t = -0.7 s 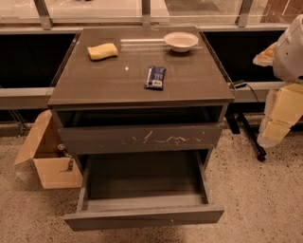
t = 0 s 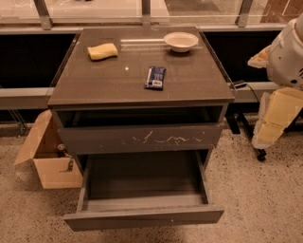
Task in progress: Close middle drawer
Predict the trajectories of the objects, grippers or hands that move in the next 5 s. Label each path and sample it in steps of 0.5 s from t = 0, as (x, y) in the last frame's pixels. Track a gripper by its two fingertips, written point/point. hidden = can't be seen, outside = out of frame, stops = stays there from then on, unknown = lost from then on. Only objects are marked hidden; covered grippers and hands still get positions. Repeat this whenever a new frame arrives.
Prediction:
robot gripper: (248, 64)/(257, 147) (227, 86)/(237, 163) (206, 108)/(218, 179) (188, 129)/(202, 196) (175, 154)/(190, 213) (165, 184)/(176, 225) (163, 213)/(165, 223) (163, 216)/(165, 222) (165, 221)/(167, 226) (168, 227)/(170, 232) (169, 232)/(172, 237)

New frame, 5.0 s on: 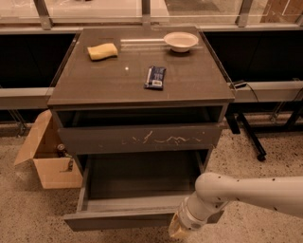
grey wooden drawer: (144, 190) (144, 189) (144, 189) (144, 187) (144, 181) (144, 175) (144, 174) (144, 173) (144, 170) (143, 165) (142, 163)
robot gripper: (169, 232)/(172, 237) (171, 229)/(175, 238) (173, 227)/(177, 238) (175, 220)/(182, 240) (178, 204)/(191, 241) (185, 193)/(196, 238) (189, 193)/(197, 227) (192, 195)/(197, 215) (195, 185)/(202, 214) (198, 176)/(206, 216) (199, 175)/(208, 218)

